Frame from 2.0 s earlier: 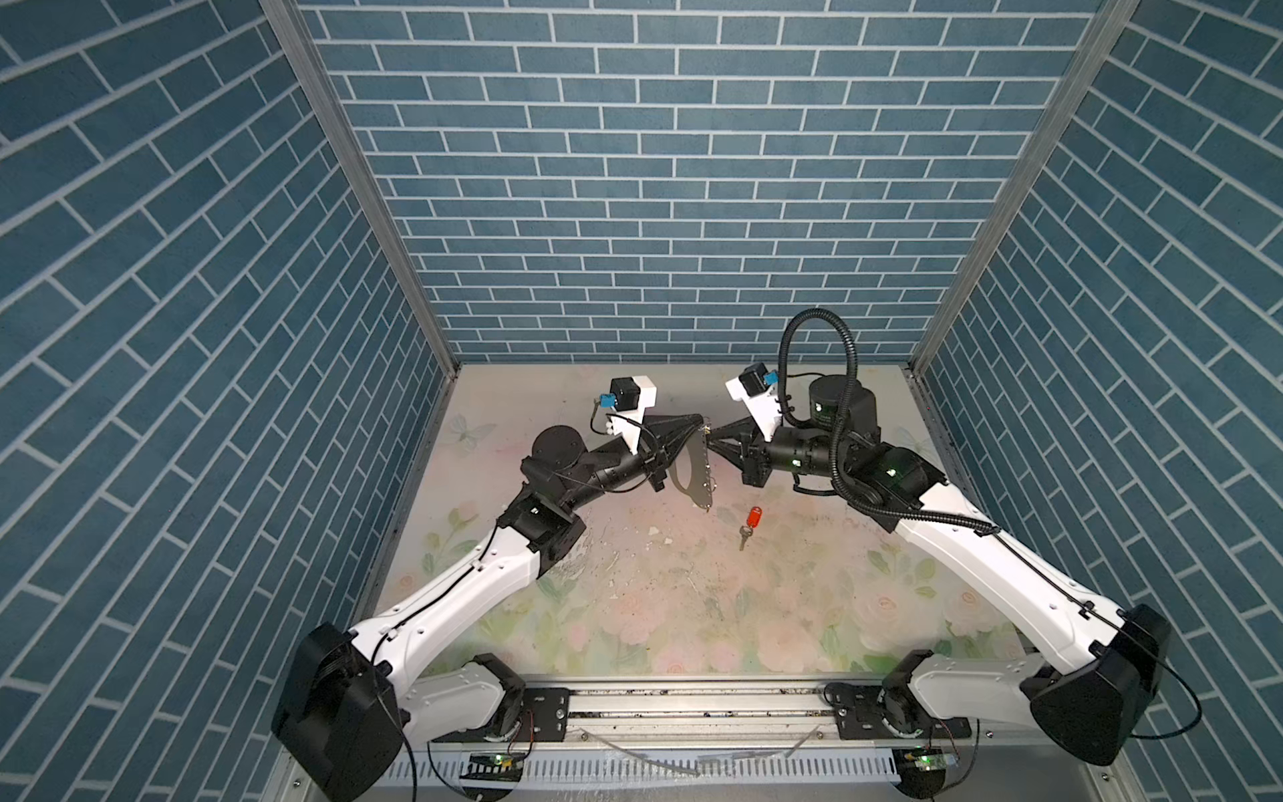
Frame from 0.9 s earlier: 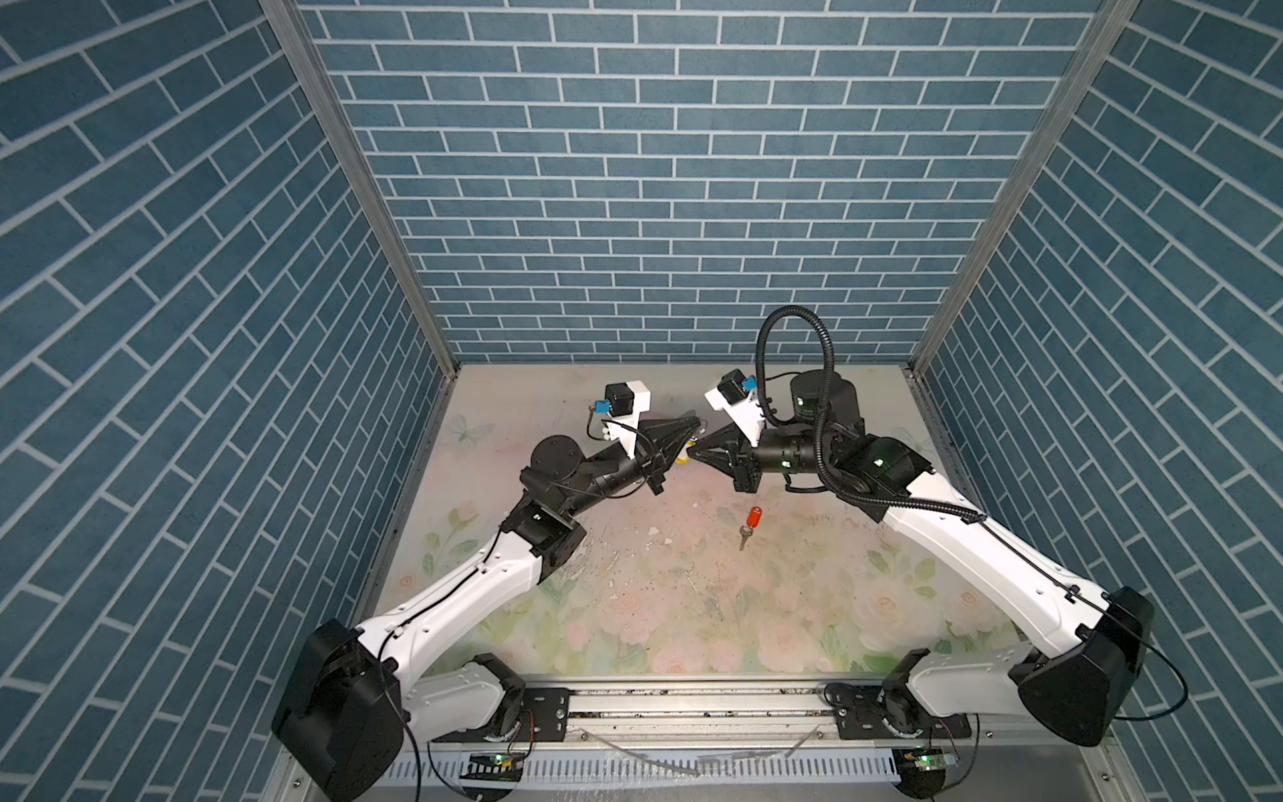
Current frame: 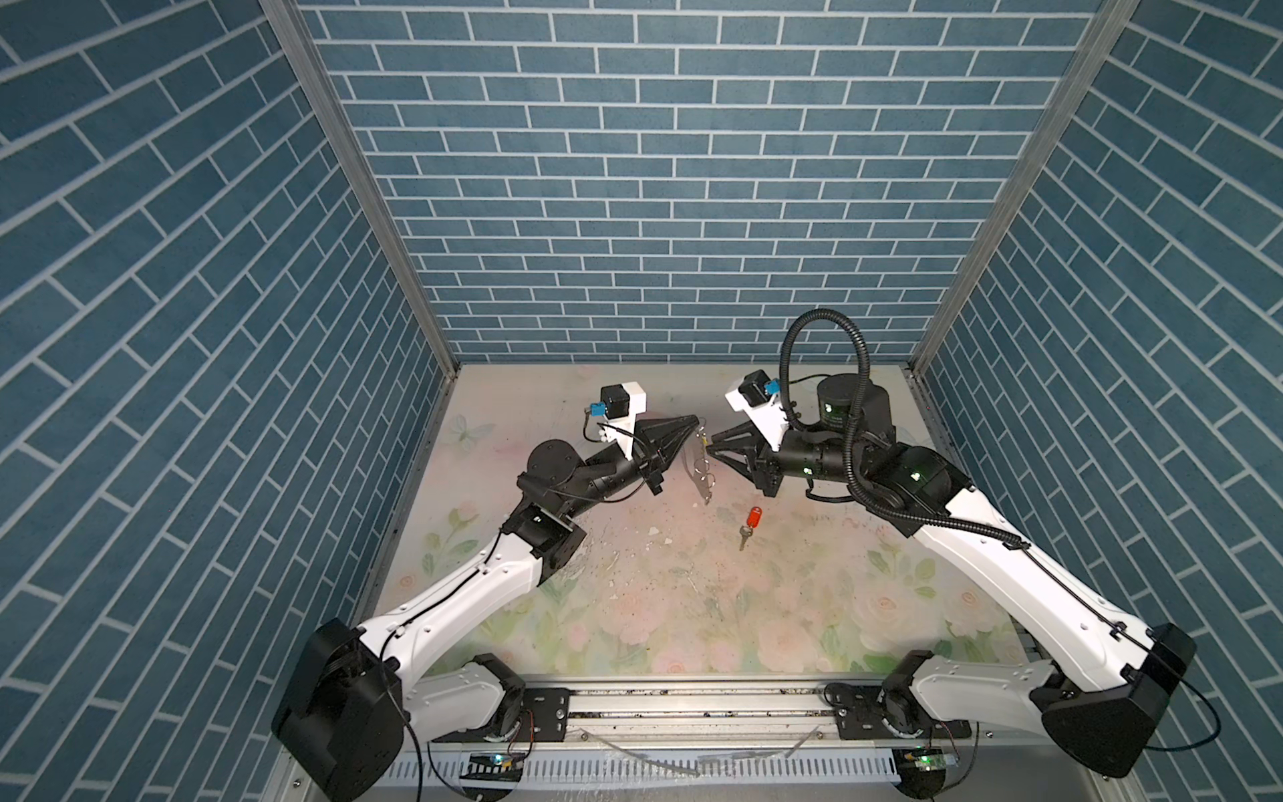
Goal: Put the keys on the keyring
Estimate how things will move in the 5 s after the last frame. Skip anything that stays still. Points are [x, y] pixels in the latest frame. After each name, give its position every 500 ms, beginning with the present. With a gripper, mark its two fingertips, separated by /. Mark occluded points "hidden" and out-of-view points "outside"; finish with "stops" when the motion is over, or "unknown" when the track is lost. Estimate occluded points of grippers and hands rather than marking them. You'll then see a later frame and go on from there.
metal keyring holder plate: [696, 463] [706, 473] [706, 473] [702, 472] [698, 470] [696, 474] [698, 489] [704, 501] stops
key with yellow tag: [706, 443] [714, 453] [714, 455] [713, 452] [712, 448] [707, 456] [707, 471] [714, 481] stops
robot's left gripper: [697, 420]/[697, 420] [702, 425]/[702, 425] [704, 426]/[704, 426] [702, 422]/[702, 422] [699, 421]/[699, 421] [698, 421]/[698, 421] [683, 423]/[688, 430] [691, 453]/[695, 459] [700, 462]/[704, 470] [708, 463]/[710, 468] [714, 462]/[714, 462]
robot's right gripper: [709, 447]/[714, 440] [719, 429]/[723, 422] [711, 431]/[713, 427] [706, 427]/[707, 425] [702, 426]/[703, 424] [701, 428]/[701, 428] [705, 454]/[705, 454] [711, 460]/[711, 460] stops

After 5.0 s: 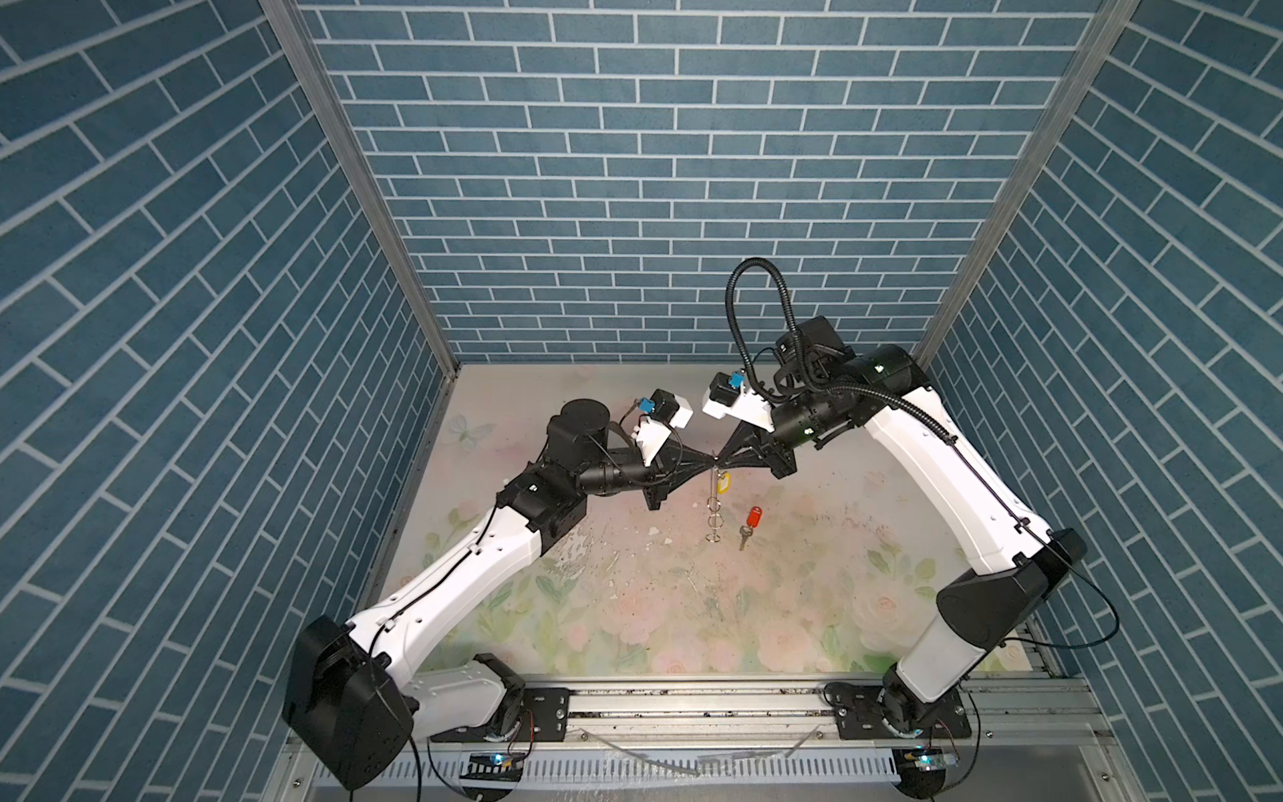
metal keyring holder plate: [714, 501] [708, 493] [708, 487] [696, 475] [683, 469] [702, 487] [702, 484] [700, 480] [694, 471] stops
key with yellow tag: [722, 481] [724, 473] [724, 471] [715, 463] [704, 461] [716, 465] hidden hidden [704, 447] hidden [698, 441]
robot's left gripper: [714, 462]/[714, 462] [712, 453]/[712, 453] [711, 441]/[711, 441] [710, 438]/[710, 438] [709, 434]/[709, 434] [708, 439]/[708, 439] [706, 439]/[706, 439] [702, 434]/[702, 434] [692, 422]/[693, 422] stops

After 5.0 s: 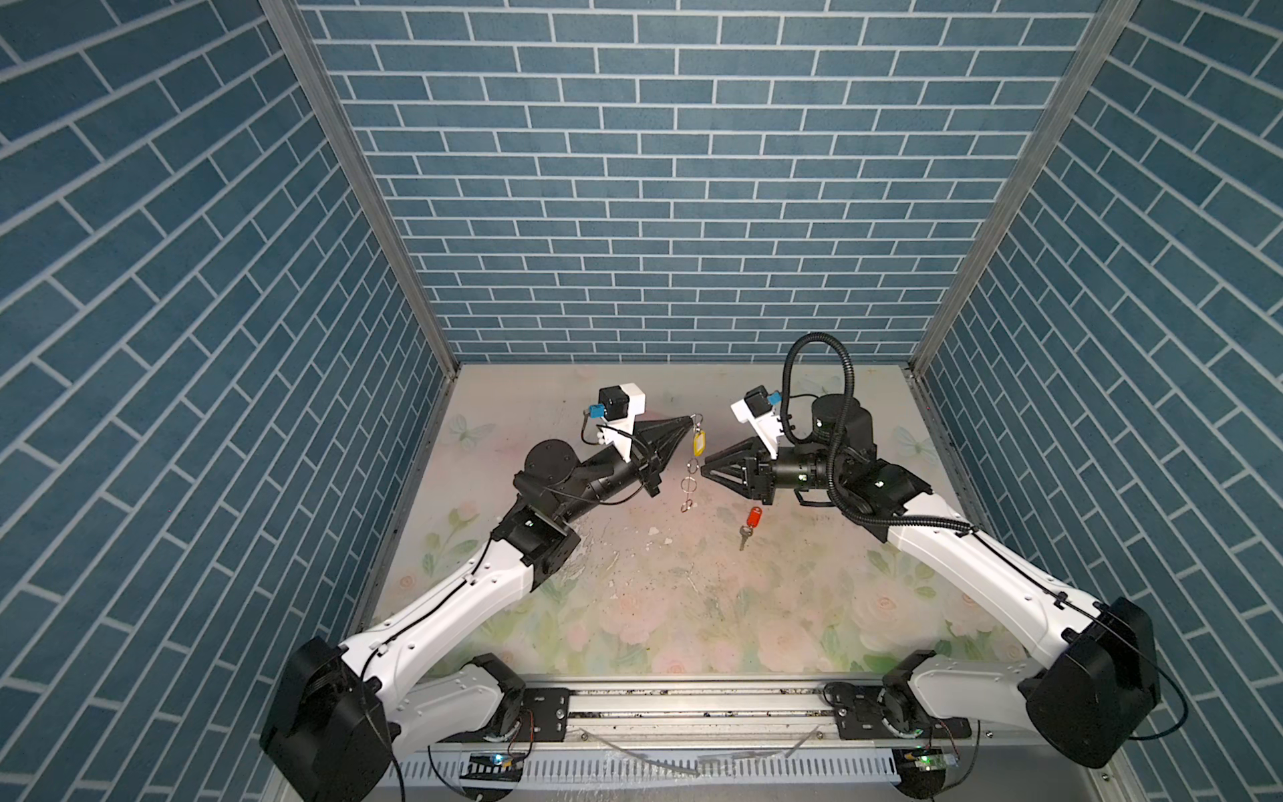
key with yellow tag: [698, 441] [698, 441] [697, 440] [694, 439] [685, 436] [674, 434] [669, 439] [670, 477] [673, 518] [703, 529] [736, 532]
robot's left gripper: [691, 421]/[691, 421] [690, 421]/[690, 421] [689, 421]/[689, 421] [687, 420]/[687, 420] [676, 424]/[676, 424] [666, 434]/[666, 434] [663, 436]/[663, 436] [659, 436]/[669, 445] [650, 442]/[666, 457] [658, 457]/[673, 472] [676, 467]/[689, 483]
robot's right gripper: [703, 469]/[706, 462] [695, 479]/[698, 472] [694, 479]/[696, 474] [691, 480]/[691, 480] [693, 476]/[693, 476] [700, 470]/[700, 470] [707, 449]/[707, 449] [712, 435]/[712, 435] [706, 441]/[706, 441] [700, 455]/[700, 455] [702, 454]/[702, 454]

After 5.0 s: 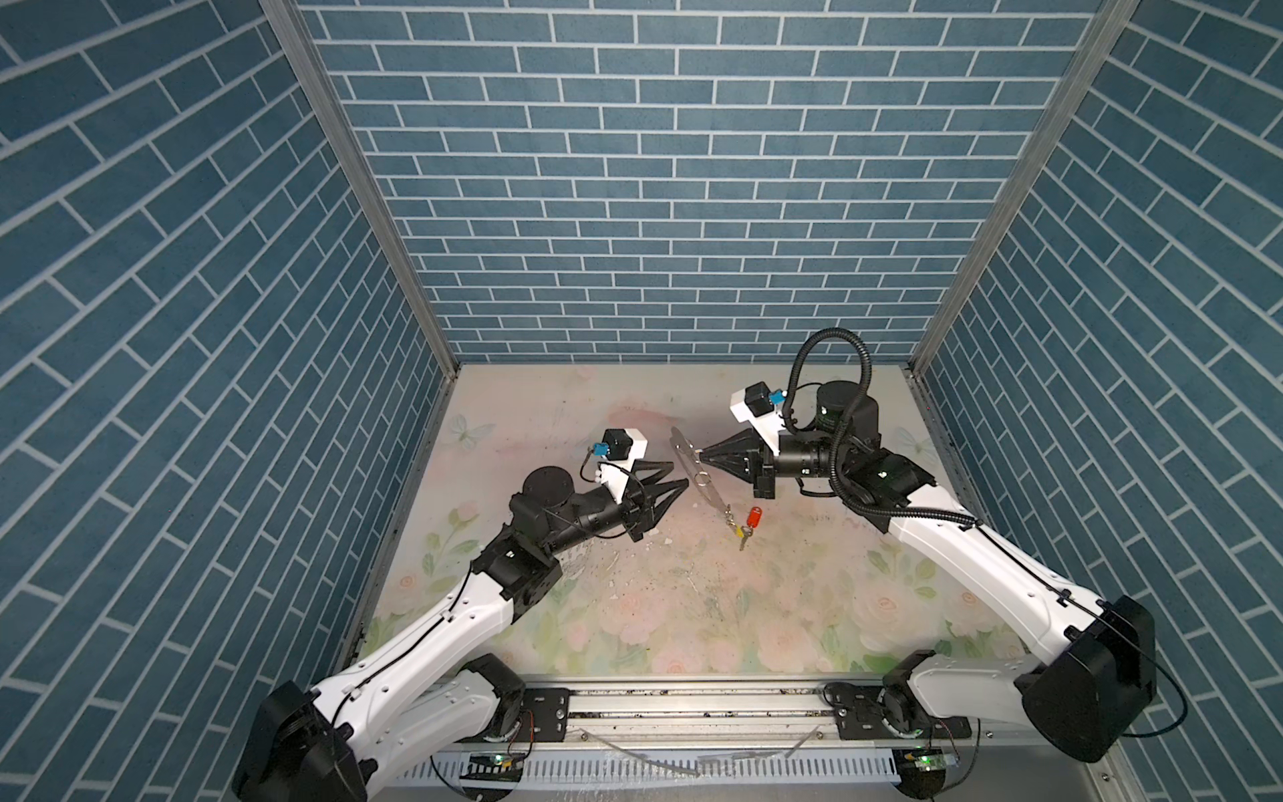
key with yellow tag: [740, 531] [711, 539] [708, 536] [700, 525] [695, 519] [701, 539] [705, 555] stops
robot's left gripper: [674, 467]/[687, 483] [689, 472]/[699, 486] [692, 472]/[698, 482] [688, 468]/[699, 485] [689, 470]/[701, 489] [675, 456]/[689, 475] [665, 435]/[679, 453] [683, 445]/[694, 463] [690, 455]/[697, 468] stops

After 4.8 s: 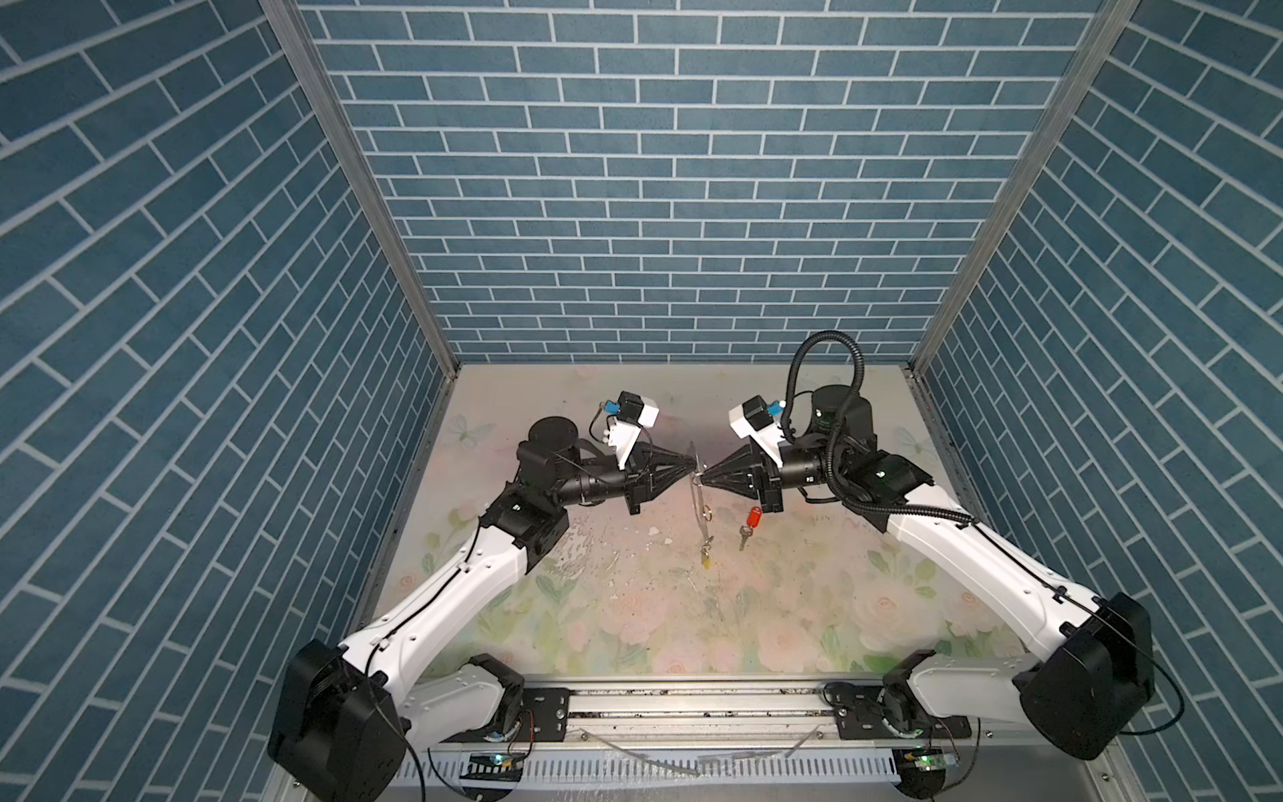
key with yellow tag: [706, 559] [696, 553] [698, 555] [702, 558] [706, 561] [696, 563] [690, 566] [682, 561] [684, 555] [682, 542] [679, 519]
robot's left gripper: [693, 462]/[695, 465] [692, 460]/[692, 460] [691, 458]/[693, 462] [694, 457]/[697, 466] [693, 455]/[700, 469] [692, 449]/[700, 460] [690, 454]/[697, 461] [690, 453]/[697, 459] [681, 450]/[694, 460] [660, 455]/[674, 468] [675, 498]/[688, 510]

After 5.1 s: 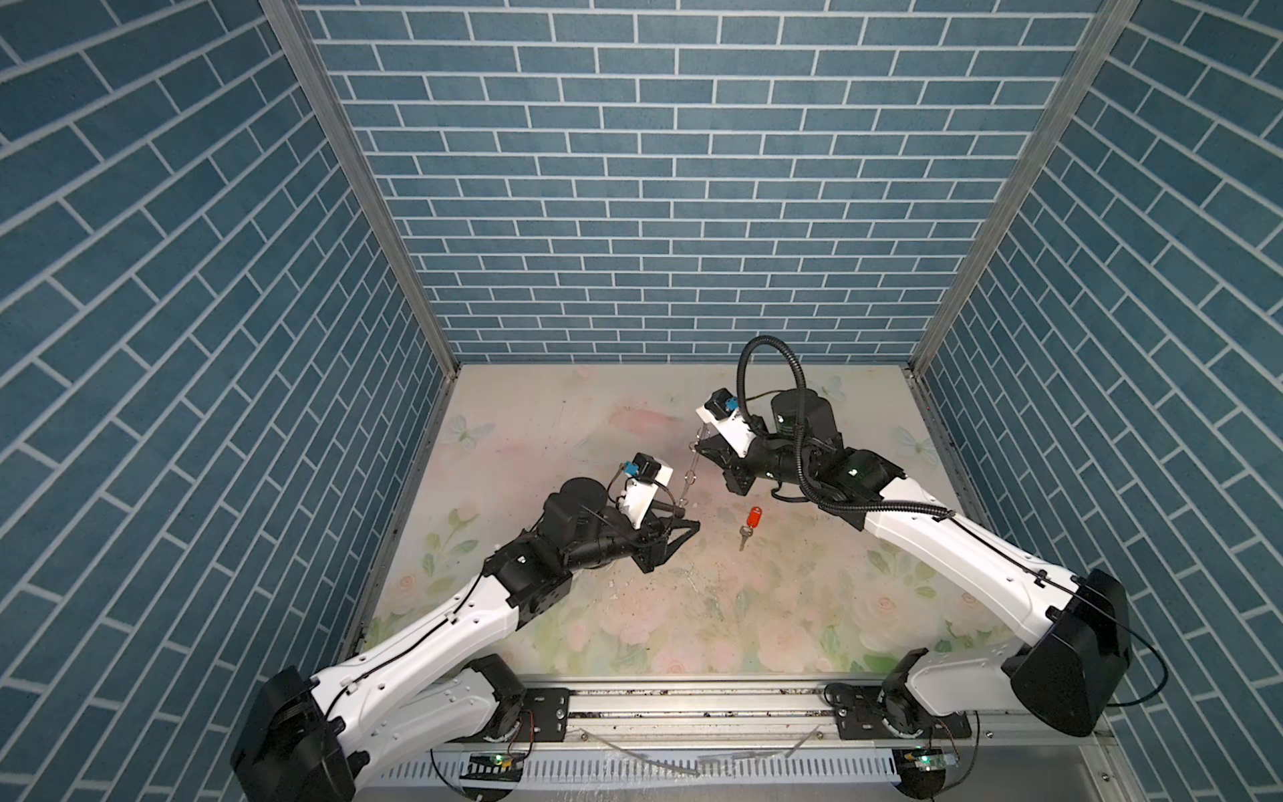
metal keyring holder plate: [692, 467] [696, 451] [692, 449] [688, 446] [683, 446] [677, 447] [672, 447] [665, 449] [655, 454] [652, 457] [665, 459]
key with yellow tag: [678, 513] hidden hidden hidden [651, 470] [645, 467] hidden hidden hidden hidden [644, 431]
robot's left gripper: [686, 513]/[699, 526] [691, 500]/[708, 510] [684, 475]/[704, 483] [678, 469]/[699, 477] [674, 460]/[692, 467] [665, 459]/[679, 464] [666, 459]/[672, 461] [657, 459]/[658, 460] [657, 460]/[657, 460] [656, 461]/[656, 461] [663, 450]/[663, 450]
robot's right gripper: [697, 447]/[697, 447] [701, 434]/[701, 434] [701, 432]/[701, 432] [699, 432]/[699, 432] [695, 437]/[695, 437] [692, 439]/[692, 439] [690, 443]/[690, 443] [689, 446]/[689, 446] [681, 460]/[681, 460] [676, 479]/[678, 475] [686, 502]/[688, 491]

